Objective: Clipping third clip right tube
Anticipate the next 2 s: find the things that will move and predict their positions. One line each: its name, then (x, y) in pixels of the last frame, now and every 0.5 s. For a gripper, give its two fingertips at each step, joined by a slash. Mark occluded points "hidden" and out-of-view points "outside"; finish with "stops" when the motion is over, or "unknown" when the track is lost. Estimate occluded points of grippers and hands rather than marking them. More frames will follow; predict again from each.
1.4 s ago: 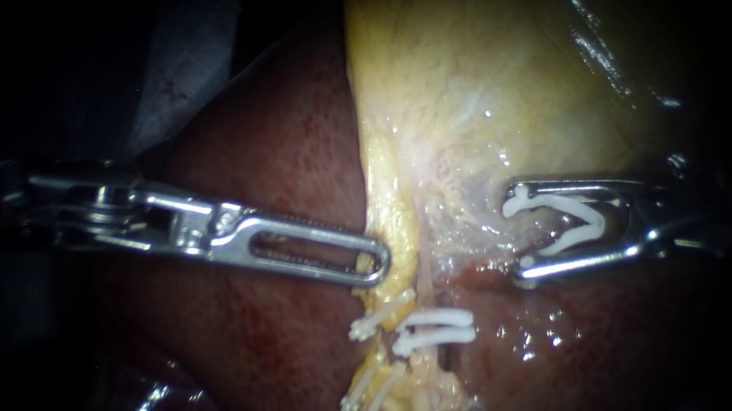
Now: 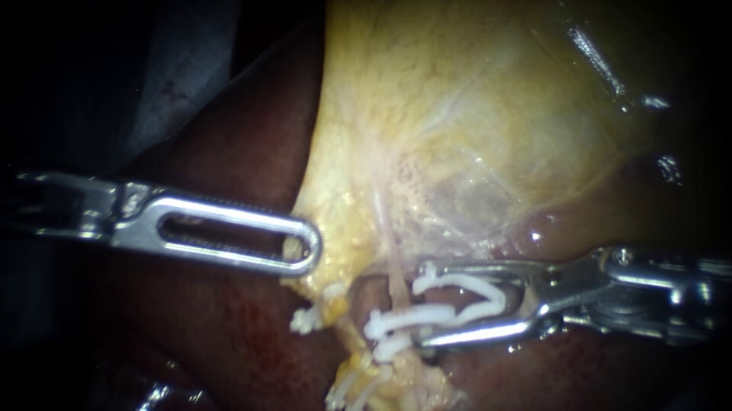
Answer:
white surgical clip: (461, 300) (442, 299) (423, 297) (412, 289) (408, 277)
right gripper: (419, 271)/(420, 340) (401, 271)/(401, 338) (383, 272)/(382, 335) (372, 266)/(368, 325) (366, 258)/(360, 312)

